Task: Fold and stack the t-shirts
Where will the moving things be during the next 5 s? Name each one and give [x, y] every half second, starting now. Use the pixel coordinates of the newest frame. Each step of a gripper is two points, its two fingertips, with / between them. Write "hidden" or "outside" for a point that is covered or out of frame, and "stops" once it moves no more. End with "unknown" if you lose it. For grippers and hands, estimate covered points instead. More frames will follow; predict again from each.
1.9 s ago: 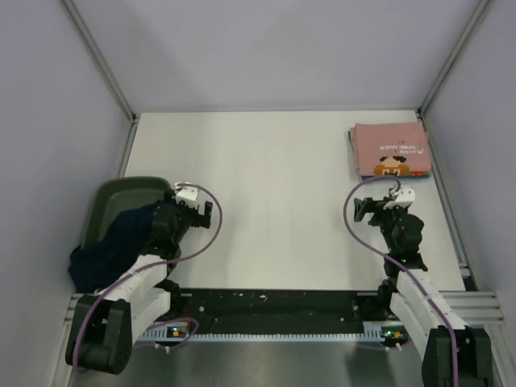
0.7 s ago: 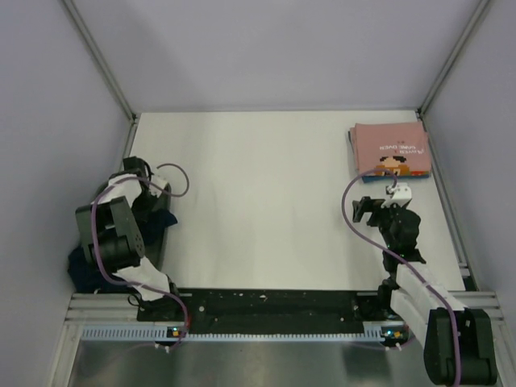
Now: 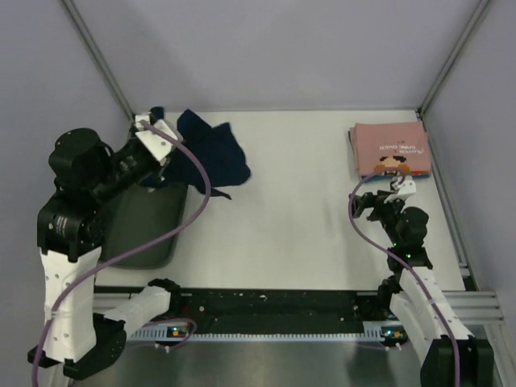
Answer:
navy t-shirt: [200, 155] [268, 190] [251, 176] [244, 187] [281, 203] [294, 196] [286, 189] [275, 184] [273, 179] [297, 173] [261, 236]
robot's left gripper: [186, 136]/[186, 136] [280, 170]/[280, 170] [199, 131]/[221, 139] [155, 147]/[183, 162] [212, 184]/[221, 204] [256, 207]/[253, 235] [237, 165]/[241, 197] [260, 222]/[257, 241] [286, 213]/[284, 236] [283, 191]/[283, 191] [214, 174]/[214, 174]
robot's right gripper: [351, 194]/[378, 191] [350, 170]/[376, 164] [292, 234]/[310, 220] [262, 224]/[265, 220] [290, 185]/[291, 185] [300, 162]/[300, 161] [325, 95]/[326, 94] [326, 184]/[327, 184] [327, 178]/[328, 178] [345, 151]/[346, 151] [377, 152]/[378, 152]

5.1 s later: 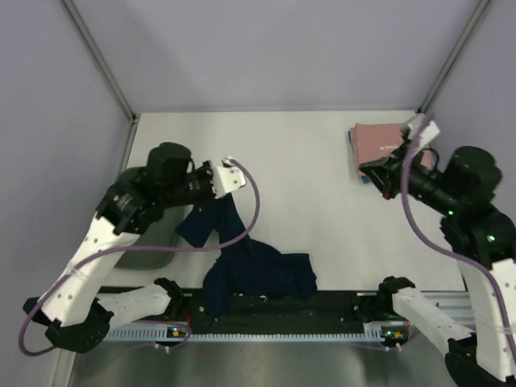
navy t-shirt: [246, 260] [247, 264] [264, 248] [284, 225] [294, 216] [298, 213] [293, 210] [292, 209] [299, 195] [308, 177] [296, 178]
robot's left gripper: [223, 187]/[223, 187] [216, 202]/[216, 202] [206, 201]/[206, 201] [241, 199]/[244, 224] [218, 216]/[224, 233] [211, 237]/[217, 247] [216, 229]/[229, 235] [216, 236]/[226, 236] [219, 229]/[219, 229] [178, 144]/[178, 144] [149, 102]/[149, 102]
robot's right gripper: [360, 163]/[360, 163] [283, 273]/[288, 252] [286, 260]/[287, 259] [328, 171]/[345, 162] [317, 224]/[337, 220] [315, 237]/[316, 237] [324, 226]/[325, 226] [325, 219]/[326, 219] [342, 200]/[342, 200] [426, 140]/[427, 140] [439, 122]/[441, 122]

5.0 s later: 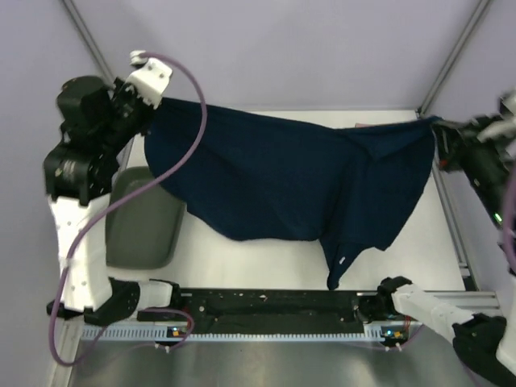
navy t-shirt: [293, 179] [279, 127] [284, 94] [282, 184] [282, 207] [284, 197] [283, 192] [279, 187] stops
robot's left gripper: [151, 98]/[151, 98] [150, 23]/[150, 23] [169, 78]/[169, 78] [197, 223]/[197, 223] [188, 239]/[188, 239] [194, 209]/[194, 209] [192, 204]/[192, 204] [181, 196]/[181, 196] [180, 173]/[186, 179] [192, 206]/[196, 217] [186, 208]/[189, 219]
robot's right gripper: [433, 116]/[434, 116] [400, 34]/[400, 34] [400, 103]/[401, 103] [345, 249]/[346, 249] [351, 250]/[351, 250] [342, 196]/[343, 196] [346, 189]/[347, 188] [343, 187]/[344, 186] [339, 169]/[351, 166] [343, 220]/[368, 222] [355, 231]/[355, 232]

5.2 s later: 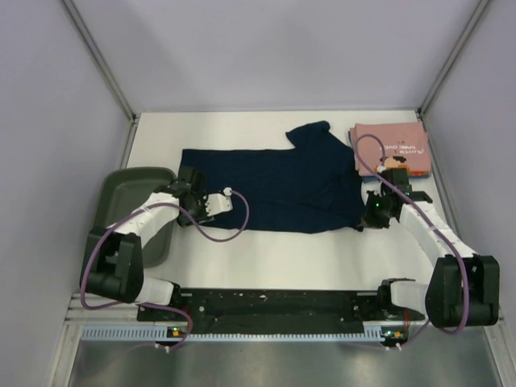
navy t-shirt: [279, 185] [279, 188] [280, 197] [283, 216] stops
robot's left gripper: [189, 211]/[192, 222] [180, 214]/[182, 224] [175, 235]/[175, 235] [169, 250]/[170, 271] [214, 200]/[214, 200] [215, 237]/[215, 237] [213, 238]/[213, 238] [295, 214]/[295, 225] [340, 233]/[340, 242] [338, 240]/[338, 244] [335, 236]/[335, 236]
robot's right gripper: [359, 225]/[360, 225] [358, 226]/[358, 226] [370, 236]/[371, 236] [370, 247]/[395, 250] [357, 214]/[358, 214] [345, 229]/[346, 229] [326, 216]/[326, 216] [329, 188]/[330, 188] [360, 230]/[361, 231] stops

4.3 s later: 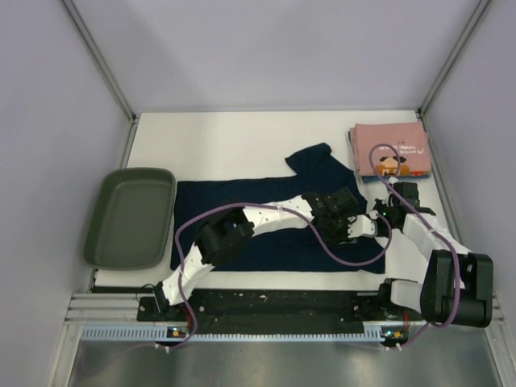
navy t-shirt: [284, 220] [284, 220] [284, 219] [284, 219] [284, 218] [284, 218] [284, 218] [290, 221] [304, 229] stops
robot's left gripper: [337, 237]/[337, 247] [338, 238]/[338, 238] [325, 216]/[325, 216] [305, 213]/[305, 213] [292, 189]/[298, 199] [221, 219]/[225, 237] [195, 234]/[202, 251] [197, 245]/[203, 263] [210, 263]/[212, 282] [210, 217]/[217, 235] [191, 189]/[203, 200]
robot's right gripper: [360, 230]/[360, 230] [359, 232]/[359, 233] [357, 231]/[358, 232] [357, 231]/[358, 231] [366, 221]/[375, 226] [366, 209]/[384, 232] [370, 246]/[375, 270] [383, 265]/[383, 266] [406, 271]/[406, 272] [426, 224]/[429, 251] [355, 138]/[376, 143]

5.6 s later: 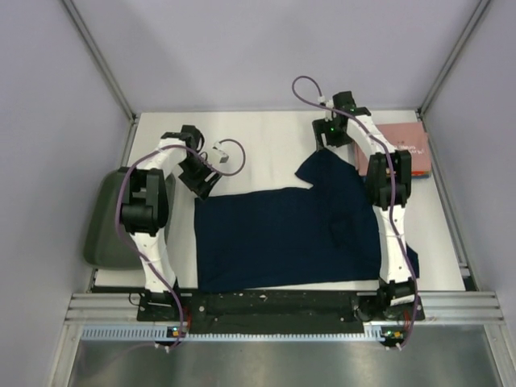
navy t-shirt: [306, 231] [306, 231] [307, 231] [307, 234] [307, 239] [309, 244] [310, 249] stops
robot's left gripper: [194, 191]/[205, 201] [198, 196]/[206, 203] [204, 200]/[204, 200] [201, 203]/[201, 203] [202, 217]/[202, 217] [199, 241]/[199, 241] [199, 242]/[199, 242] [200, 243]/[200, 243] [201, 236]/[202, 247] [204, 222]/[211, 235] [203, 235]/[203, 235]
robot's right gripper: [317, 151]/[334, 147] [320, 155]/[324, 153] [326, 159]/[326, 159] [340, 170]/[340, 170] [358, 183]/[359, 183] [376, 212]/[377, 212] [387, 215]/[388, 215] [389, 239]/[390, 239] [380, 227]/[398, 220] [370, 204]/[380, 207] [377, 204]/[378, 204]

